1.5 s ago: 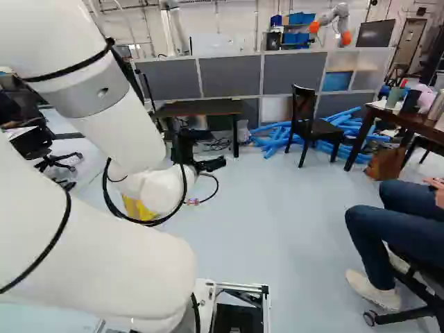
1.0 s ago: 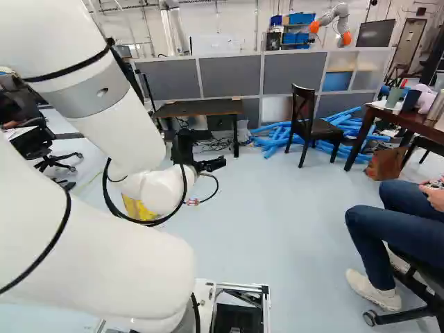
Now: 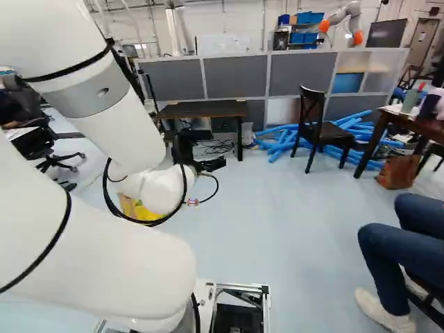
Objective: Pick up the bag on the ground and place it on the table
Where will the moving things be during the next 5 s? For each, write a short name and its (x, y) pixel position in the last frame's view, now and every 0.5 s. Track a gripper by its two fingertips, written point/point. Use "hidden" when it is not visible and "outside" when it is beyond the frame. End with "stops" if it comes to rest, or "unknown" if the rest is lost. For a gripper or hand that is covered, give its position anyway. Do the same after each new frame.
burlap tote bag with lemon print: (144, 208) (169, 208) (195, 209) (203, 216) (205, 223) (202, 233) stops
black two-finger gripper: (225, 164)/(223, 157) (225, 164)/(223, 157) (225, 164)/(223, 157) (225, 164)/(223, 157) (225, 164)/(223, 157) (223, 163)/(220, 157) (216, 159)/(212, 153) (210, 155)/(204, 151) (204, 159)/(197, 155) (204, 166)/(196, 162) (205, 175)/(196, 172)

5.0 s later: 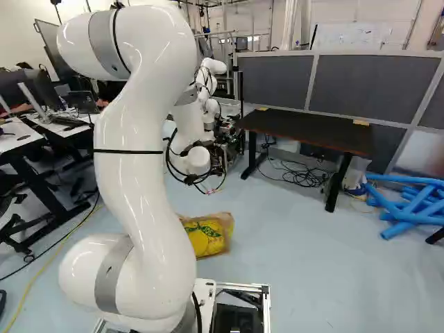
black two-finger gripper: (205, 175)/(196, 172) (212, 180)/(196, 183) (219, 185)/(196, 195) (220, 189)/(196, 202) (217, 191)/(196, 206) (212, 195)/(196, 209) (207, 202)/(199, 215) (204, 208)/(203, 220) (205, 211)/(206, 224) (202, 213)/(203, 226) (198, 216)/(200, 229)

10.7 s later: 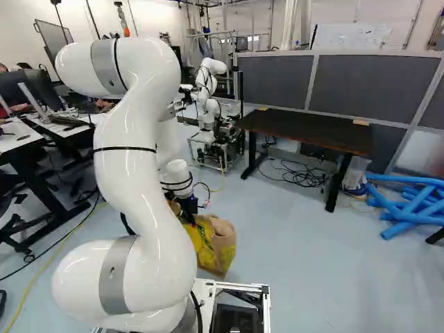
burlap tote bag with lemon print: (201, 239) (202, 237) (204, 234) (206, 230) (208, 224) (210, 216) (208, 209) (205, 201) (202, 195) (200, 189) (196, 183)
black two-finger gripper: (196, 224)/(194, 226) (197, 221)/(195, 223) (199, 217)/(197, 219) (203, 211)/(201, 214) (207, 205)/(205, 207) (210, 199)/(208, 201) (208, 191)/(206, 193) (205, 183)/(203, 185) (202, 175)/(200, 177) (199, 166)/(197, 169) (195, 161)/(192, 163)

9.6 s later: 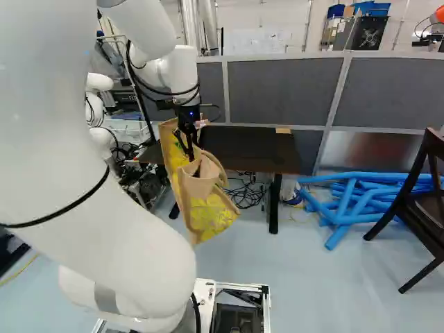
burlap tote bag with lemon print: (196, 182) (196, 179) (196, 174) (197, 167) (197, 166) (197, 166) (197, 166) (198, 165) (203, 159) (207, 154) (210, 155)
black two-finger gripper: (195, 160)/(192, 162) (195, 158)/(192, 160) (194, 153)/(191, 155) (195, 146)/(193, 148) (196, 144)/(193, 146) (196, 144)/(193, 146) (196, 144)/(193, 146) (197, 143)/(194, 145) (202, 137)/(199, 139) (207, 133)/(204, 135) (209, 134)/(207, 136)

